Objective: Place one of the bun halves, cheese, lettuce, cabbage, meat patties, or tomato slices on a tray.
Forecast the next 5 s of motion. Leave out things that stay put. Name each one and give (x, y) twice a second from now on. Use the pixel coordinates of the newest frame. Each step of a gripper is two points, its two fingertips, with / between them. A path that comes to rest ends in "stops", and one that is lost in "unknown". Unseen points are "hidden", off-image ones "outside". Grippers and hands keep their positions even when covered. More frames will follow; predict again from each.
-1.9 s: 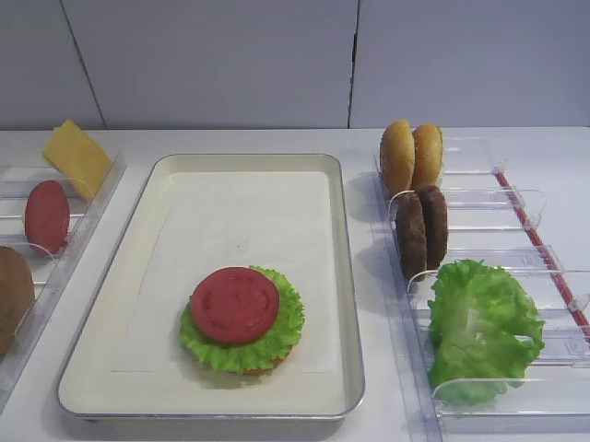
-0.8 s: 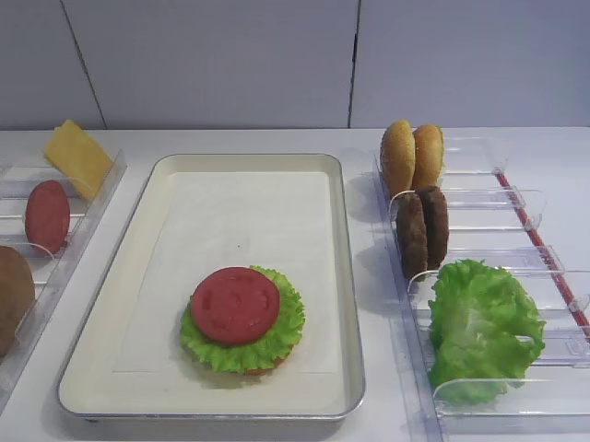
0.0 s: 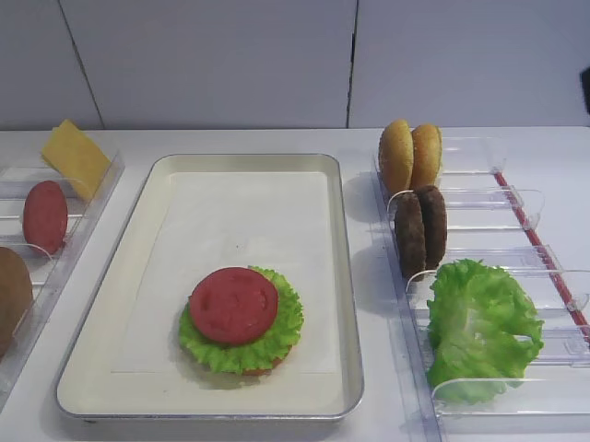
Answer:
brown meat patty: (411, 236) (411, 236) (411, 236) (411, 236) (411, 236) (411, 236) (411, 236) (411, 236) (417, 185) (384, 157) (292, 195)
robot's right gripper: outside (439, 157)/(498, 147) (374, 166)/(433, 169) (378, 187)/(426, 188) (381, 206)/(427, 205) (379, 214)/(424, 212) (389, 222)/(418, 219) (397, 221)/(414, 219) (405, 175)/(424, 174) (397, 115)/(417, 119) (287, 168)/(306, 172)

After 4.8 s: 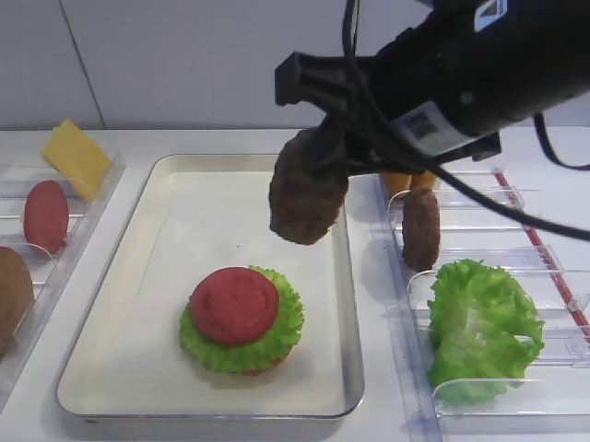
brown meat patty: (308, 187) (260, 212) (249, 236) (238, 260) (229, 279) (229, 284) (229, 289) (231, 295) (236, 300) stops
robot's right gripper: (305, 159)/(324, 163) (260, 184)/(278, 188) (251, 208)/(265, 215) (229, 239)/(239, 246) (237, 249)/(247, 258) (239, 256)/(249, 265) (242, 264)/(251, 273) (241, 266)/(251, 275) (258, 263)/(283, 280) (274, 227)/(301, 235) (350, 131)/(381, 122)

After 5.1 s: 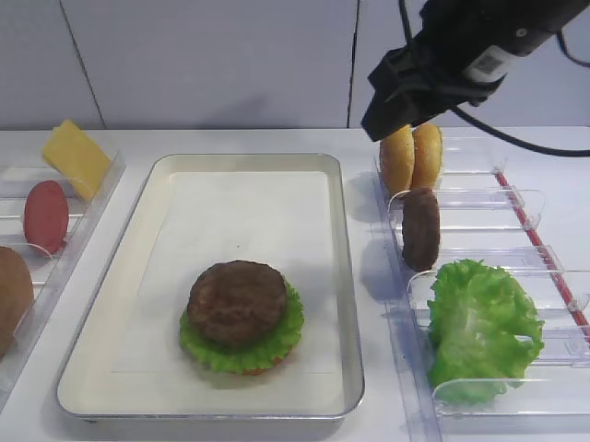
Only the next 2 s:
robot's right gripper: (373, 127)/(406, 116) (534, 45)/(582, 30) outside outside outside

